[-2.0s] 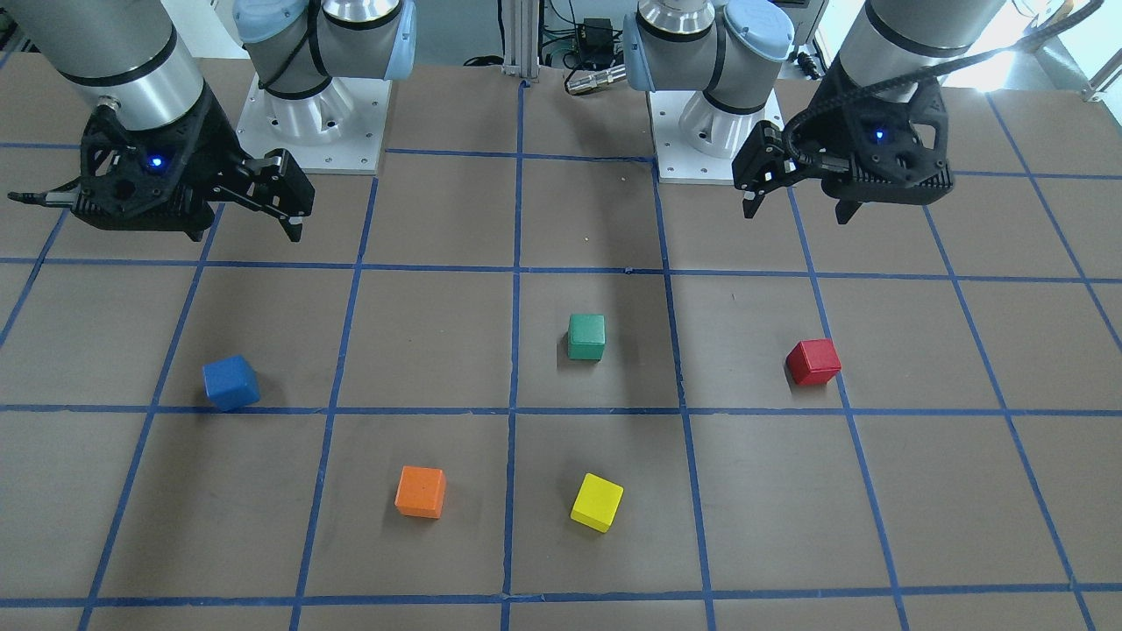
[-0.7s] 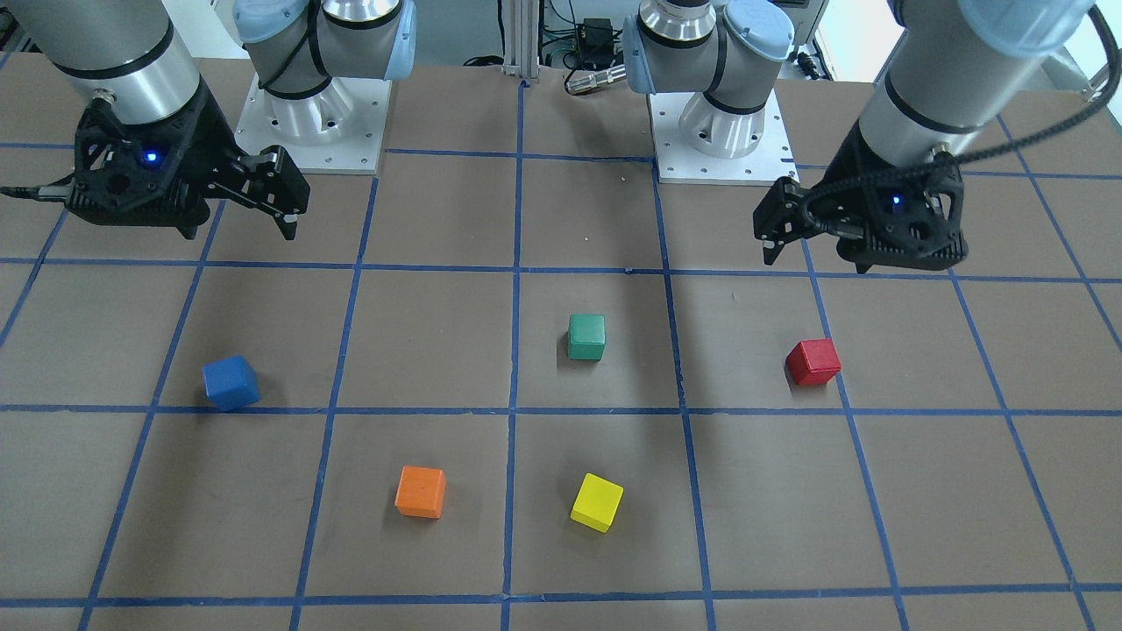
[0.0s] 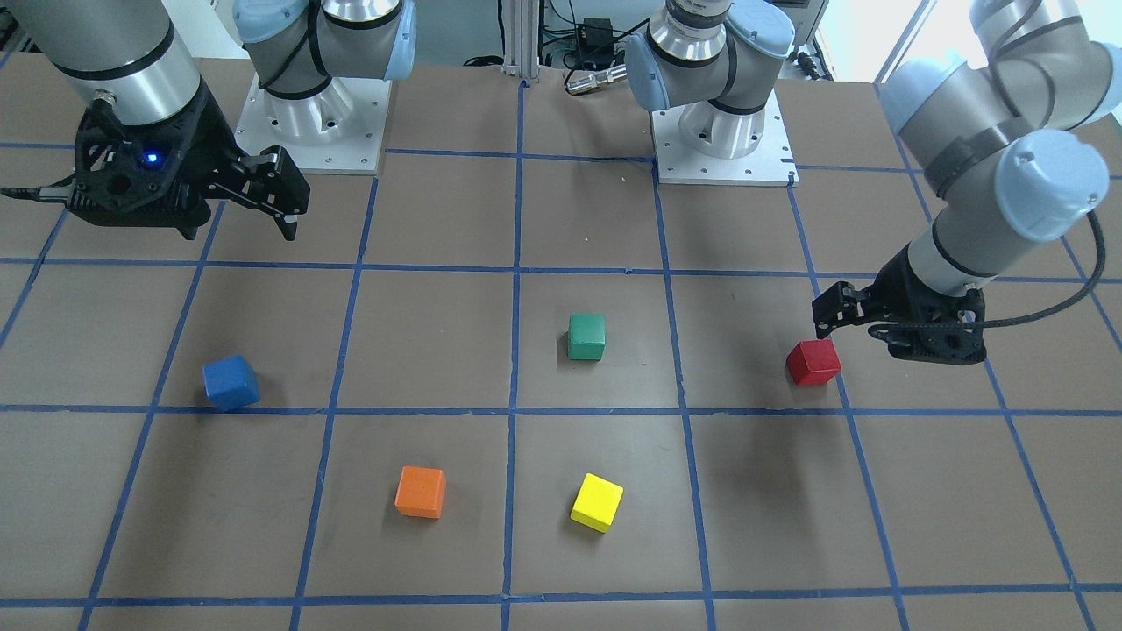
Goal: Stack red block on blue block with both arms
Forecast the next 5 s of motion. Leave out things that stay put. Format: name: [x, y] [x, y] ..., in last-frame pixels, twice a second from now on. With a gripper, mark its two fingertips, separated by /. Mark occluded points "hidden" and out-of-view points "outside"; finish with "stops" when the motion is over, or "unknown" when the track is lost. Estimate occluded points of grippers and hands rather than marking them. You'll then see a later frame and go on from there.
red block: [813, 363] [813, 363] [813, 363] [795, 367] [722, 381] [608, 395] [526, 407] [520, 412] stops
robot's left gripper: [883, 340]/[817, 334] [846, 352]/[788, 342] [836, 363]/[783, 354] [833, 374]/[797, 369] [739, 378]/[699, 377] [593, 384]/[553, 383] [541, 410]/[503, 410] [546, 413]/[490, 412] [622, 399]/[552, 393] [783, 338]/[705, 327] [809, 261]/[725, 253]
robot's right gripper: [291, 235]/[199, 234] [291, 235]/[199, 234] [290, 235]/[199, 234] [290, 235]/[199, 234] [290, 235]/[199, 234] [290, 235]/[199, 234] [290, 235]/[198, 234] [289, 236]/[197, 235] [287, 240]/[196, 239] [301, 260]/[213, 260] [364, 326]/[281, 329]

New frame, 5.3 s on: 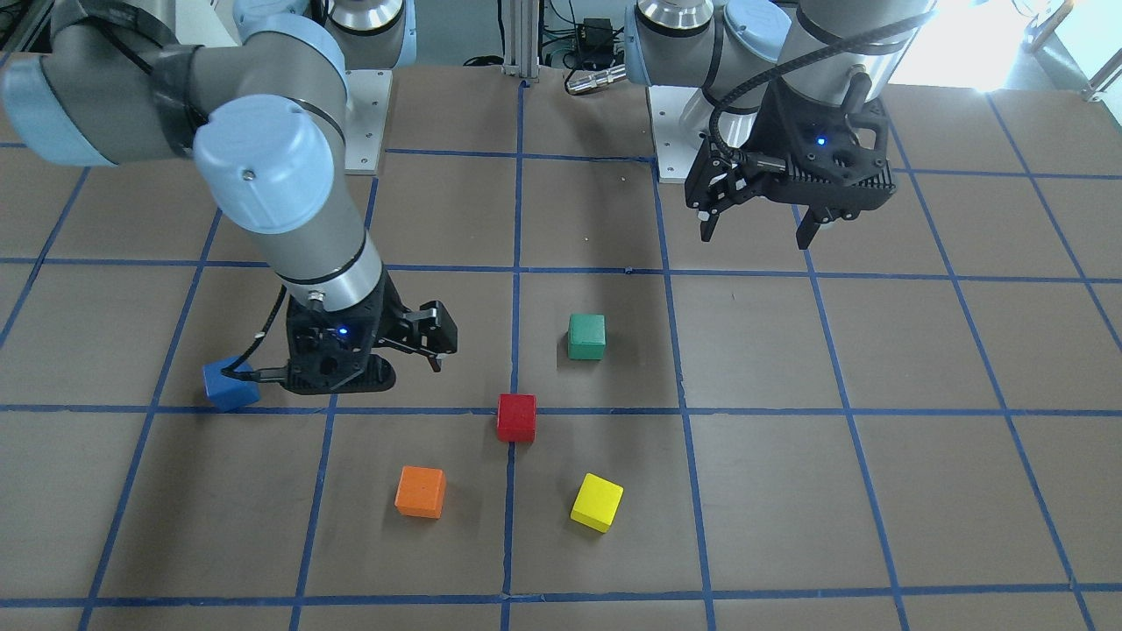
red block: [515, 417] [515, 417] [515, 417] [515, 417] [515, 417] [505, 415] [403, 390] [313, 370] [276, 368] [238, 367] [209, 366]
robot's left gripper: [796, 243]/[709, 236] [809, 222]/[721, 214] [814, 221]/[727, 213] [815, 222]/[728, 214] [819, 221]/[730, 213] stops
robot's right gripper: [429, 363]/[349, 367] [502, 391]/[429, 396] [538, 406]/[471, 411] [542, 410]/[478, 416] [541, 416]/[480, 419] [526, 415]/[488, 417] [472, 397]/[430, 396] [321, 362]/[274, 363] [238, 340]/[192, 347] [227, 357]/[183, 367] [232, 361]/[189, 373]

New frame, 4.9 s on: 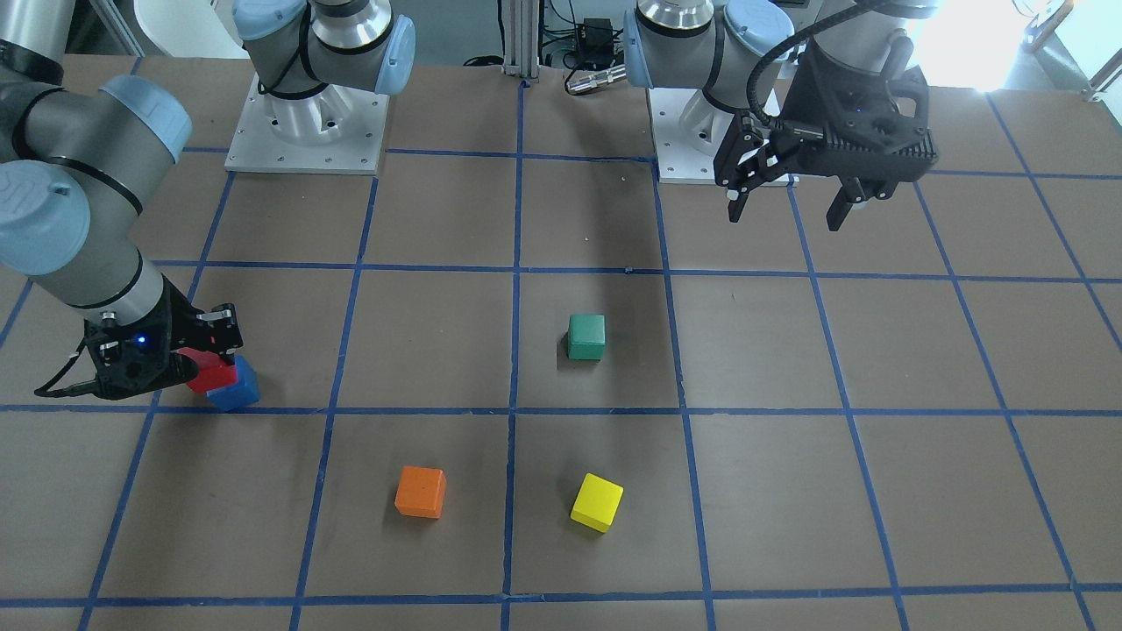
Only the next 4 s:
robot's right gripper: [231, 361]/[188, 373] [235, 363]/[192, 374] [236, 362]/[194, 374] [239, 359]/[198, 370] [249, 353]/[184, 371] [240, 337]/[166, 355] [212, 259]/[128, 262] [266, 231]/[179, 222] [321, 233]/[232, 228]

